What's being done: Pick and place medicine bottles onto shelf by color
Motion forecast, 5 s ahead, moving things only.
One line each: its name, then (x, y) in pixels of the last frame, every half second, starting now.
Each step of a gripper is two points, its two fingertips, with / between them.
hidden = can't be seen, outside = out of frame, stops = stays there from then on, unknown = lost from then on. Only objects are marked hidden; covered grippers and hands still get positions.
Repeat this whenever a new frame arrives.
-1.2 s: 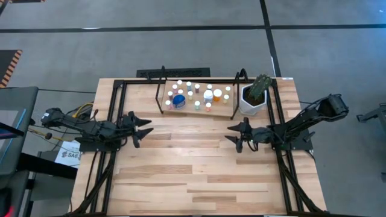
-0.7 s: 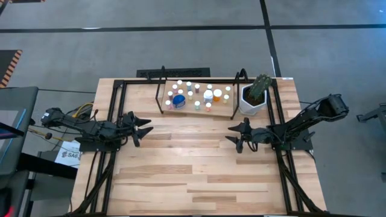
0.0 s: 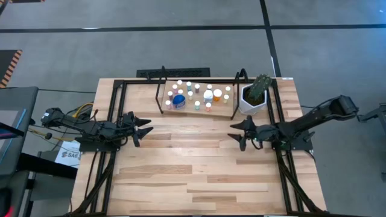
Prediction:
robot's left gripper: (151, 121)/(153, 128) (151, 121)/(153, 127) (149, 118)/(150, 124) (147, 114)/(149, 119) (144, 105)/(147, 109) (139, 98)/(143, 101) (136, 95)/(141, 98) stops
robot's right gripper: (227, 135)/(230, 126) (232, 129)/(234, 121) (241, 120)/(242, 112) (250, 105)/(251, 99) (256, 94)/(258, 90) (256, 93)/(259, 89) (256, 93)/(259, 89) (246, 110)/(247, 103) (245, 131)/(243, 121) (244, 135)/(242, 124) (242, 126)/(242, 116)

